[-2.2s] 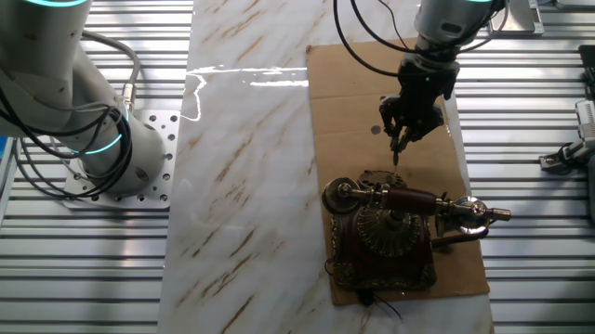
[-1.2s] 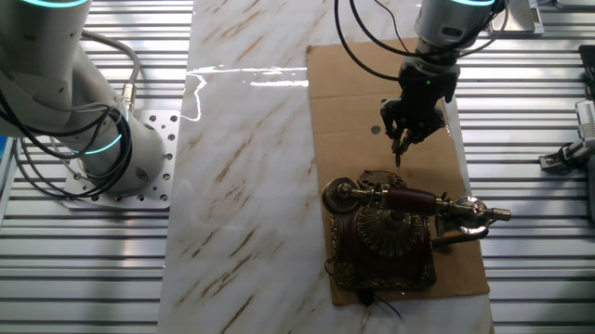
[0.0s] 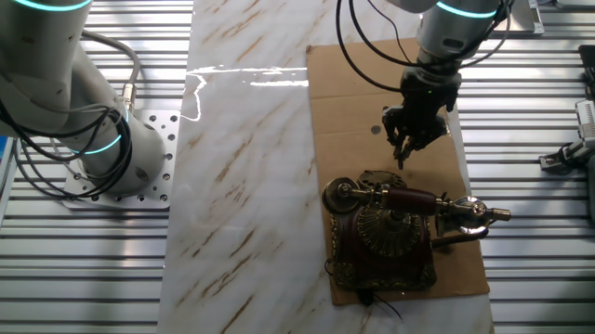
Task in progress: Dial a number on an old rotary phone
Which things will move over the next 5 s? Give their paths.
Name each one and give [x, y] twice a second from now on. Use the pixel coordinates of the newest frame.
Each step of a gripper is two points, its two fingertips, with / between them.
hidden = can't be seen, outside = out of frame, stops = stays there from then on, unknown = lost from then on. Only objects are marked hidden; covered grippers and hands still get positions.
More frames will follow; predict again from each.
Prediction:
gripper: [399, 158]/[402, 158] [396, 159]/[399, 159] [392, 161]/[394, 161] [393, 160]/[395, 161] [392, 161]/[395, 161] [391, 160]/[396, 161] [388, 161]/[397, 162] [393, 160]/[393, 160] [397, 150]/[397, 150] [408, 146]/[408, 146] [409, 152]/[409, 152]

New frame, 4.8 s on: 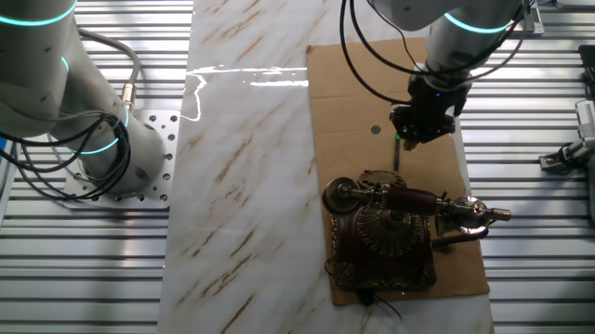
gripper: [409, 150]/[409, 150] [405, 155]/[405, 155] [406, 154]/[406, 154] [406, 154]/[406, 154] [401, 153]/[401, 153] [399, 150]/[399, 150] [392, 148]/[400, 149] [380, 148]/[399, 149] [380, 149]/[396, 149] [389, 153]/[396, 153] [401, 148]/[404, 148]

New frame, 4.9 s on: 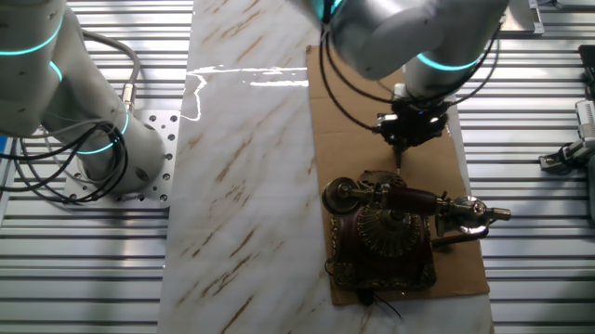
black pen with green cap: [398, 156] [400, 162] [403, 168] [405, 172] [408, 170] [409, 169] [406, 171] [406, 173] [406, 176] stops
gripper: [399, 150]/[401, 150] [405, 146]/[408, 146] [406, 158]/[408, 159] [405, 170]/[407, 171] [404, 172]/[407, 172] [409, 168]/[411, 168] [406, 169]/[408, 169] [404, 171]/[407, 171] [406, 174]/[408, 174] stops

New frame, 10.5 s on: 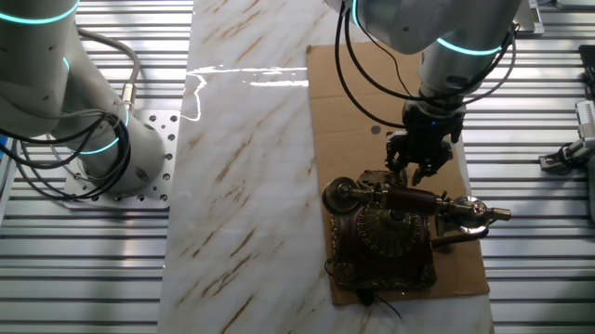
gripper: [400, 181]/[410, 182] [395, 178]/[414, 181] [392, 168]/[418, 173] [396, 148]/[425, 154] [413, 134]/[442, 141] [412, 129]/[440, 136] [414, 130]/[433, 135] [413, 131]/[432, 136] [413, 134]/[432, 137] stops

